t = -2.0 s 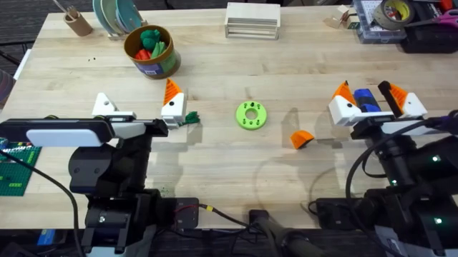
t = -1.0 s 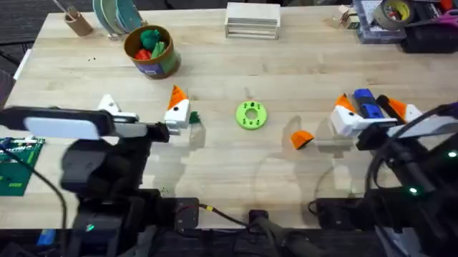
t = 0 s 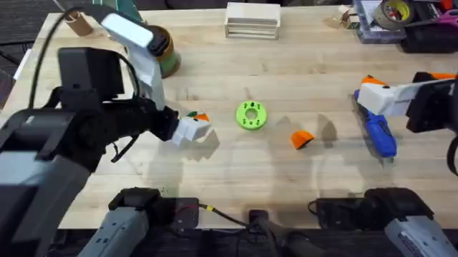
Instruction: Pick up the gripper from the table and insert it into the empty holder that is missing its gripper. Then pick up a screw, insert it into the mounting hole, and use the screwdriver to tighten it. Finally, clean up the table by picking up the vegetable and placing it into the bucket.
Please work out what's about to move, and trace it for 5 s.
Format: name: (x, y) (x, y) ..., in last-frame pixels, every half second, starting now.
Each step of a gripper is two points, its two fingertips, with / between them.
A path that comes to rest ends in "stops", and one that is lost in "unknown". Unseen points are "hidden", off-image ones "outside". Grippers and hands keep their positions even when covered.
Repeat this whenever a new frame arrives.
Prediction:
left gripper: (150, 91)/(205, 115) (148, 87)/(199, 112) (144, 79)/(196, 106) (133, 50)/(203, 88) (140, 34)/(216, 82) (146, 17)/(227, 72) (140, 13)/(229, 66) (145, 39)/(229, 90) (156, 55)/(231, 101) (166, 71)/(233, 112) (176, 85)/(235, 123)

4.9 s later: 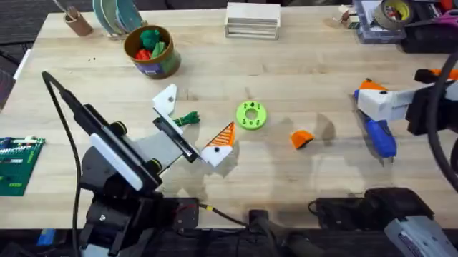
left gripper: (175, 84)/(234, 121) (181, 87)/(238, 127) (188, 92)/(241, 137) (197, 99)/(245, 147) (205, 106)/(249, 158) (208, 109)/(250, 163) stops
right gripper: (368, 79)/(418, 71) (368, 79)/(418, 71) (362, 84)/(410, 79) (353, 93)/(397, 91) (344, 103)/(384, 104) (322, 117)/(359, 116) (293, 136)/(326, 128) (288, 144)/(318, 135) (291, 143)/(317, 134) (294, 143)/(314, 135) (299, 140)/(309, 136)

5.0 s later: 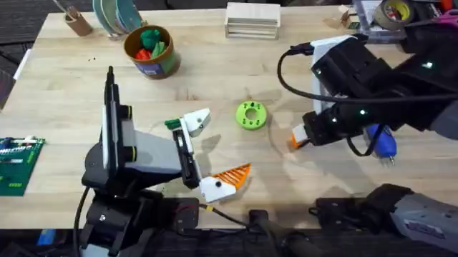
orange gripper finger piece: (301, 139) (301, 136) (298, 108) (266, 105) (229, 115) (233, 117) (226, 122) (218, 127) (213, 122) (208, 116) (203, 113)
left gripper: (208, 109)/(250, 163) (208, 109)/(250, 163) (208, 109)/(250, 163) (208, 109)/(250, 163) (208, 109)/(250, 163) (208, 109)/(250, 163) (208, 109)/(250, 163) (208, 109)/(250, 163) (205, 107)/(249, 157) (202, 104)/(248, 151) (198, 102)/(246, 146)
right gripper: (299, 140)/(309, 136) (299, 137)/(309, 133) (297, 107)/(304, 110) (271, 102)/(274, 108) (241, 110)/(244, 115) (245, 112)/(248, 118) (237, 116)/(240, 124) (228, 121)/(232, 129) (219, 116)/(223, 124) (210, 111)/(215, 120) (204, 107)/(209, 116)

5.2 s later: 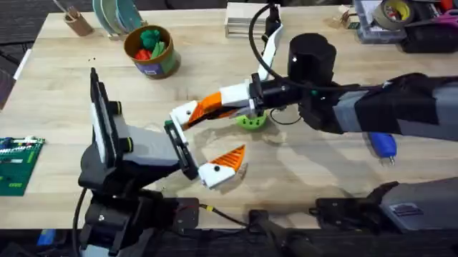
orange gripper finger piece: (202, 112) (200, 112) (211, 120) stops
left gripper: (197, 101)/(245, 144) (195, 101)/(243, 142) (208, 109)/(250, 161) (234, 122)/(250, 163) stops
right gripper: (203, 106)/(207, 115) (200, 104)/(205, 114) (205, 111)/(211, 122) (224, 84)/(230, 96) (241, 61)/(251, 74) (252, 71)/(269, 79) (256, 97)/(273, 98) (246, 113)/(262, 108) (242, 111)/(259, 105) stops

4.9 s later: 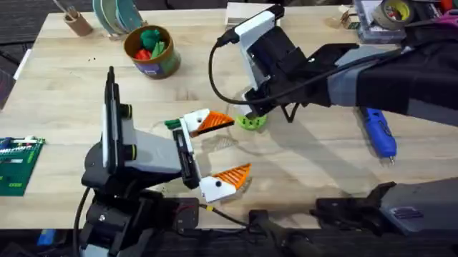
right gripper: (243, 110)/(258, 103) (245, 109)/(258, 103) (247, 109)/(257, 103) (248, 109)/(257, 103) (249, 106)/(255, 102) (249, 103)/(254, 100) (251, 95)/(255, 92) (254, 81)/(258, 79) (255, 54)/(260, 54) (221, 53)/(225, 58) (195, 104)/(199, 106)

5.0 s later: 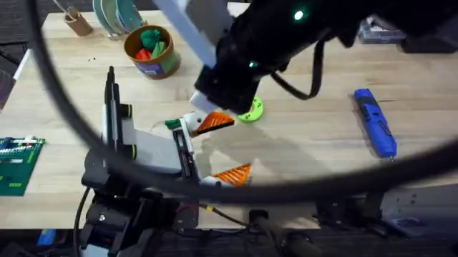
right gripper: (195, 104)/(199, 106) (193, 118)/(198, 116) (195, 119)/(200, 117) stops

